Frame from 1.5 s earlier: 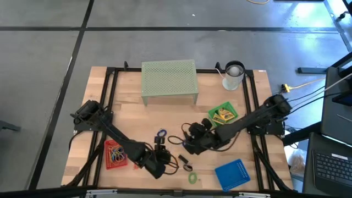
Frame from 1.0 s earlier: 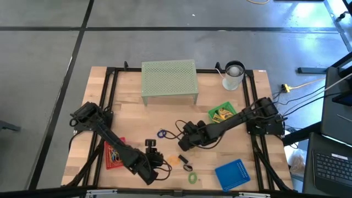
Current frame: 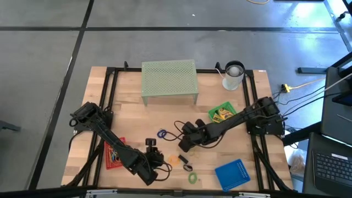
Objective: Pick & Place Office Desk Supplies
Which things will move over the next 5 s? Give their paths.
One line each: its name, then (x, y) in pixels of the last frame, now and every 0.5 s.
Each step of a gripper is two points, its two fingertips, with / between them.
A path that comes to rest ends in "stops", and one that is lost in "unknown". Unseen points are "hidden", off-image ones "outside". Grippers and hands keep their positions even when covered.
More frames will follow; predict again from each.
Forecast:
robot's left gripper: (161, 152)/(161, 156) (172, 147)/(172, 153) (181, 149)/(181, 157) (182, 152)/(182, 158) (182, 154)/(182, 160) (183, 154)/(183, 156) (183, 156)/(183, 156) (182, 157)/(182, 157) (146, 151)/(146, 151) (115, 145)/(115, 146) (110, 148)/(110, 148)
robot's right gripper: (184, 134)/(185, 134) (184, 143)/(184, 143) (181, 154)/(181, 154) (181, 155)/(180, 154) (182, 155)/(182, 155) (182, 155)/(182, 155) (182, 156)/(182, 156) (187, 160)/(186, 152) (189, 158)/(189, 149) (189, 156)/(189, 147) (189, 155)/(189, 147)

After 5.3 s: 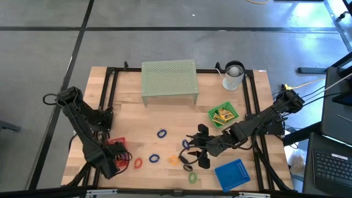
blue hair tie: (185, 144) (185, 144) (185, 144) (185, 144) (185, 144) hidden hidden (185, 145) (189, 157) (197, 175) hidden
robot's left gripper: (109, 152)/(109, 152) (113, 148)/(114, 151) (113, 146)/(115, 151) (118, 145)/(120, 150) (131, 148)/(132, 153) (141, 144)/(143, 149) (146, 137)/(148, 142) (150, 137)/(152, 142) (161, 136)/(163, 142) (164, 138)/(165, 144) (164, 138)/(165, 144)
robot's right gripper: (188, 153)/(188, 145) (188, 153)/(188, 144) (188, 153)/(188, 144) (190, 148)/(192, 140) (188, 153)/(188, 145) (185, 149)/(186, 142) (186, 146)/(186, 146) (184, 151)/(185, 150) (184, 156)/(184, 155) (198, 181)/(198, 180) (230, 176)/(230, 176)

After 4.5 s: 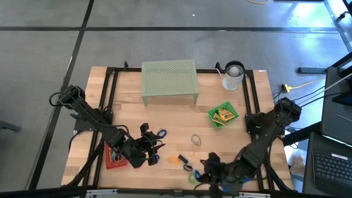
blue hair tie: (162, 133) (162, 133) (162, 133) (162, 133) hidden hidden hidden hidden hidden (181, 145) (180, 159)
robot's left gripper: (164, 138)/(165, 144) (164, 138)/(165, 144) (164, 138)/(165, 144) (164, 140)/(165, 146) (165, 139)/(165, 145) (164, 135)/(164, 140) (163, 133)/(163, 138) (159, 132)/(159, 137) (162, 138)/(162, 139) (178, 145)/(178, 146) (178, 171)/(177, 171)
robot's right gripper: (198, 181)/(198, 180) (230, 176)/(230, 176) (234, 175)/(236, 173) (233, 176)/(237, 172) (234, 177)/(238, 172) (233, 176)/(237, 172) (232, 175)/(235, 171) (231, 176)/(235, 172) (233, 181)/(237, 177) (211, 174)/(213, 168) (199, 163)/(201, 155)

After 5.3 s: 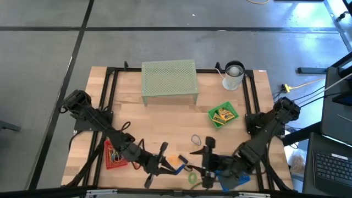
blue hair tie: (180, 169) (180, 166) (180, 163) (184, 163) (196, 167) (212, 172) (220, 174) stops
robot's left gripper: (177, 173)/(177, 173) (180, 168)/(180, 169) (180, 168)/(180, 168) (182, 156)/(181, 163) (177, 153)/(176, 162) (169, 148)/(169, 156) (163, 152)/(163, 160) (157, 155)/(156, 163) (153, 158)/(151, 166) (153, 159)/(151, 166) (154, 160)/(153, 161)
robot's right gripper: (189, 165)/(190, 154) (180, 164)/(180, 152) (180, 160)/(180, 158) (182, 162)/(182, 162) (197, 165)/(197, 165) (217, 173)/(217, 172) (228, 174)/(229, 174) (230, 177)/(233, 173) (228, 178)/(233, 172) (227, 176)/(232, 171) (226, 176)/(231, 170)

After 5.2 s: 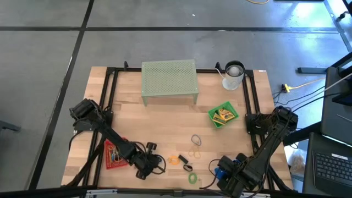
blue hair tie: hidden hidden (180, 159) (180, 161) (181, 161) (180, 161) (182, 161) (190, 169) (220, 177) hidden hidden
robot's left gripper: (155, 161)/(155, 161) (172, 159)/(172, 159) (178, 160)/(178, 161) (177, 164)/(177, 165) (178, 163)/(178, 164) (178, 163)/(178, 164) (178, 157)/(178, 161) (172, 156)/(172, 164) (159, 155)/(159, 162) (144, 159)/(143, 166) (137, 163)/(135, 171)
robot's right gripper: (226, 176)/(230, 170) (213, 171)/(217, 165) (195, 165)/(196, 157) (184, 156)/(185, 149) (180, 162)/(181, 154) (181, 162)/(181, 160) (181, 162)/(181, 162) (195, 171)/(195, 171) (224, 180)/(224, 179) (235, 183)/(235, 182) (235, 181)/(239, 177)

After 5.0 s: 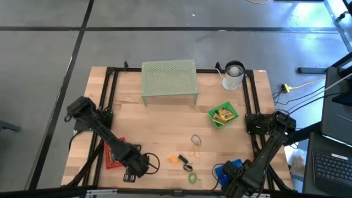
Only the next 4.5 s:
robot's left gripper: (137, 163)/(135, 171) (140, 160)/(138, 165) (144, 161)/(144, 161) (167, 169)/(167, 169) (177, 178)/(177, 178) (177, 178)/(176, 179) (175, 175)/(175, 176) (178, 175)/(178, 175) (178, 174)/(178, 175) (180, 170)/(179, 173)
robot's right gripper: (235, 181)/(239, 177) (234, 182)/(240, 176) (234, 182)/(239, 176) (238, 188)/(242, 184) (211, 196)/(211, 190) (188, 171)/(189, 165) (182, 179)/(181, 168) (181, 179)/(180, 169) (181, 175)/(181, 174) (181, 175)/(181, 174)

